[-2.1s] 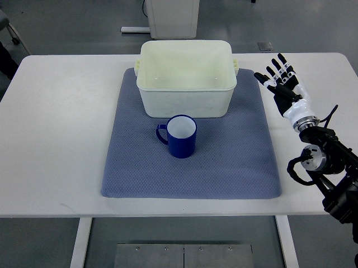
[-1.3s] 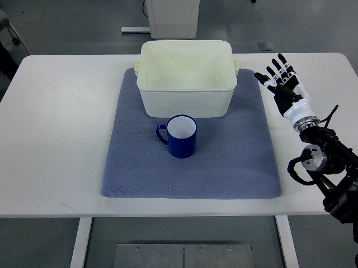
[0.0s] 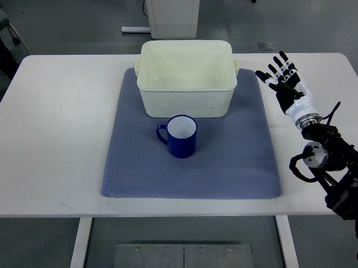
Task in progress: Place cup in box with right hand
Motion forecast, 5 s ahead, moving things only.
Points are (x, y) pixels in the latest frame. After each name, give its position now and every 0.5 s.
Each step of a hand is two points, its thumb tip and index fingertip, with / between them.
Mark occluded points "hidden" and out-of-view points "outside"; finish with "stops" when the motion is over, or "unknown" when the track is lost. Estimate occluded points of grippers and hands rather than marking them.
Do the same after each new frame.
right robot hand: (256, 72)/(280, 52) (284, 75)/(306, 49) (281, 96)/(297, 60) (273, 115)/(283, 71) (255, 132)/(260, 85) (243, 137)/(248, 90) (237, 141)/(241, 94) (225, 140)/(234, 96) (209, 145)/(219, 99) (192, 149)/(204, 102) (176, 152)/(189, 105)

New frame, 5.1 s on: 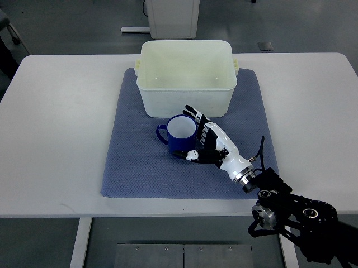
blue mug: (180, 136) (179, 136) (177, 136) (177, 135) (186, 133) (215, 124) (262, 108) (292, 74) (264, 46) (223, 43) (208, 49)
right robot hand: (173, 152)/(186, 106) (169, 150)/(183, 105) (165, 147)/(180, 105) (164, 140)/(177, 105) (174, 134)/(182, 106) (204, 122)/(211, 96) (250, 105)/(259, 80) (280, 69)/(291, 43) (251, 41)/(263, 12) (209, 37)/(220, 9) (193, 43)/(205, 16)

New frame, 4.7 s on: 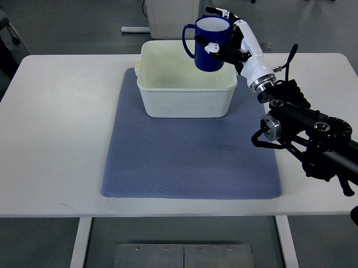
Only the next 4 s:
blue mug: (210, 43) (206, 52) (205, 59) (208, 66) (211, 72) (194, 79) (191, 80) stops
right robot hand: (195, 37)/(206, 9) (191, 46)/(204, 20) (190, 53)/(204, 27) (193, 56)/(207, 29) (195, 58)/(210, 30) (181, 48)/(198, 14) (215, 52)/(233, 21) (239, 69)/(255, 44) (248, 83)/(265, 61)

